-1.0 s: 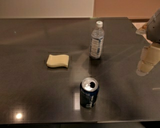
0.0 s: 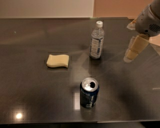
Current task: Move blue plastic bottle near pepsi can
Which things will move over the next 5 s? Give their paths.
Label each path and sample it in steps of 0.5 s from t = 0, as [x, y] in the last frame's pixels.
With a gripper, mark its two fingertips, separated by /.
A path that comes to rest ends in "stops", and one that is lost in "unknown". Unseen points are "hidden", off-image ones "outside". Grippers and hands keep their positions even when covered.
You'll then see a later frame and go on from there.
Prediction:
clear plastic bottle with blue label: [97, 41] [97, 41] [97, 41] [97, 41] [97, 41] [97, 41] [98, 40] [98, 41] [99, 43] [100, 50] [102, 56]
robot gripper: [127, 61]/[128, 27] [118, 53]/[122, 25] [110, 47]/[117, 24] [103, 45]/[111, 23] [98, 44]/[105, 24] [94, 44]/[100, 28] [94, 41]/[96, 33] [94, 42]/[97, 34] [96, 46]/[98, 37] [98, 52]/[99, 42] [100, 59]/[100, 47]

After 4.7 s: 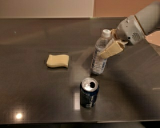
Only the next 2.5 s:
clear plastic bottle with blue label: [101, 53] [103, 58] [103, 63] [103, 66] [103, 69] [102, 70]
robot gripper: [98, 55]/[100, 44] [101, 61]/[101, 49] [102, 67]/[101, 53] [102, 71]/[99, 56] [102, 75]/[97, 58] [102, 77]/[96, 59]

